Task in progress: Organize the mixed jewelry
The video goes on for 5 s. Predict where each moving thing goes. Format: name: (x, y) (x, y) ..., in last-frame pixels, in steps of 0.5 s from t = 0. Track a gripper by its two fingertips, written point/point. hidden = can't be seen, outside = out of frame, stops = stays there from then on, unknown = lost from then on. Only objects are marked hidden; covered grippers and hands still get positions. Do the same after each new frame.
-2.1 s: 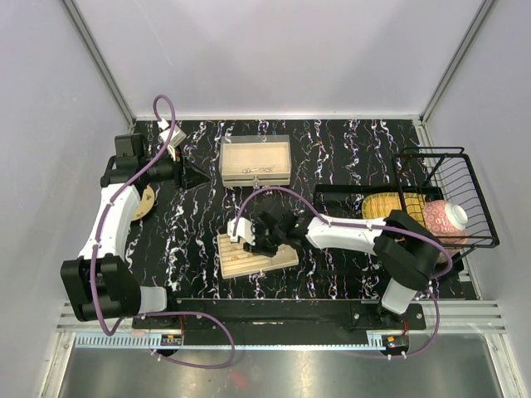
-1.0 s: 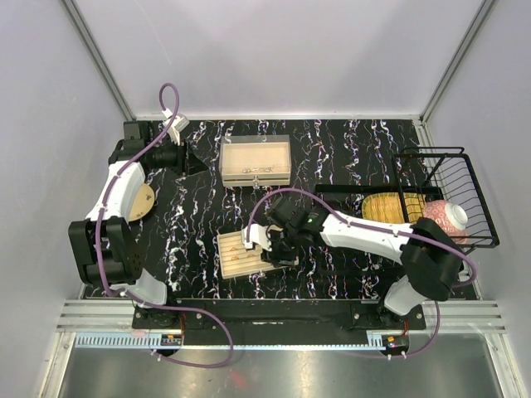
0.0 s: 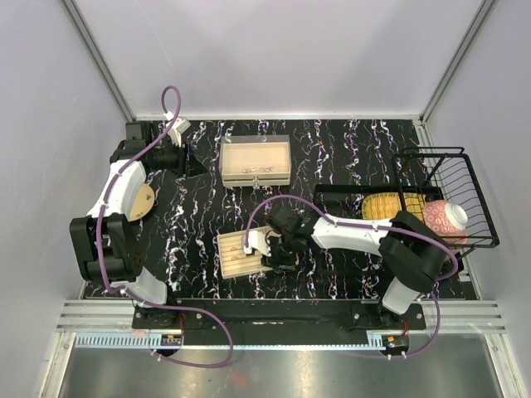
beige ring tray: (257, 250) (257, 250) (256, 249) (256, 236) (257, 219) (255, 196) (253, 190) stops
robot's left gripper: (203, 168)/(208, 170) (203, 169)/(208, 171) (203, 171)/(208, 173) (203, 158)/(208, 160) (204, 150)/(209, 150) (205, 145)/(210, 146) (206, 145)/(210, 145) (210, 144)/(215, 144) (212, 144)/(217, 145) (221, 129)/(231, 131) (231, 125)/(244, 131)
robot's right gripper: (277, 271)/(276, 261) (274, 269)/(273, 260) (272, 267)/(271, 263) (272, 258)/(272, 258) (270, 237)/(270, 237) (267, 212)/(267, 212) (266, 208)/(266, 208) (267, 206)/(267, 206) stops

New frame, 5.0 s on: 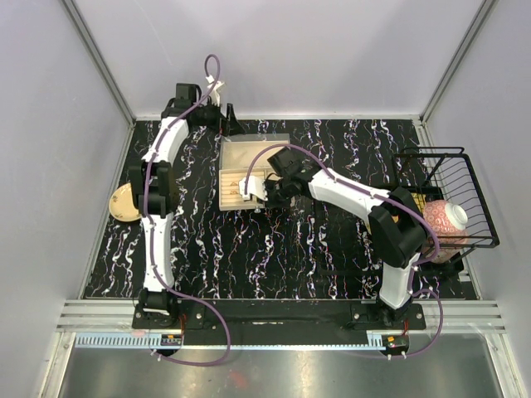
robot's left gripper: (232, 126)/(245, 132) (243, 133)/(256, 139) (246, 134)/(257, 140) (247, 141)/(258, 146) stops

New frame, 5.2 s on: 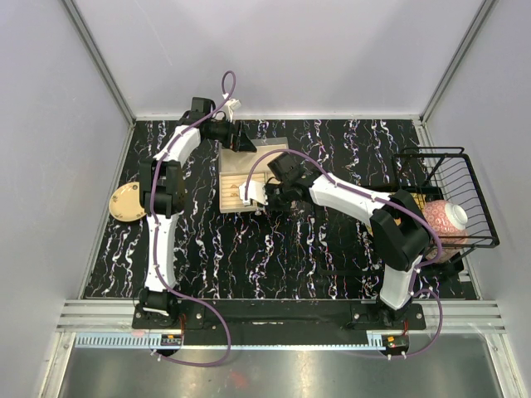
beige ring tray: (256, 191) (255, 187) (253, 184) (251, 176) (251, 173) (251, 168) (250, 161) stops
robot's right gripper: (270, 206)/(270, 206) (269, 202)/(269, 202) (268, 198)/(268, 198) (266, 191)/(266, 191) (266, 189)/(266, 189) (266, 180)/(266, 178) (266, 169)/(266, 163) (272, 177)/(272, 169) (270, 187)/(270, 179) (265, 186)/(266, 179) (267, 180)/(267, 174)

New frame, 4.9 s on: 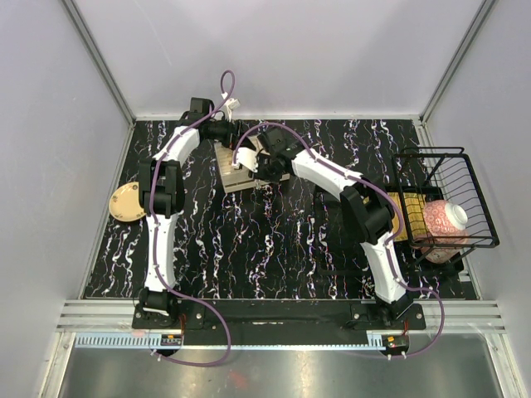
robot's left gripper: (247, 143)/(256, 149) (247, 144)/(257, 149) (247, 144)/(257, 149) (247, 144)/(257, 149) (247, 143)/(256, 148) (246, 142)/(256, 148) (245, 141)/(255, 146) (242, 138)/(252, 142) (236, 129)/(246, 132) (204, 97)/(224, 103) (164, 104)/(194, 110)
robot's right gripper: (267, 180)/(267, 173) (274, 194)/(275, 187) (271, 190)/(272, 184) (272, 194)/(272, 188) (270, 189)/(271, 183) (269, 187)/(270, 182) (263, 189)/(266, 184) (254, 190)/(257, 185) (244, 202)/(247, 197) (254, 166)/(270, 144) (293, 106)/(325, 90)

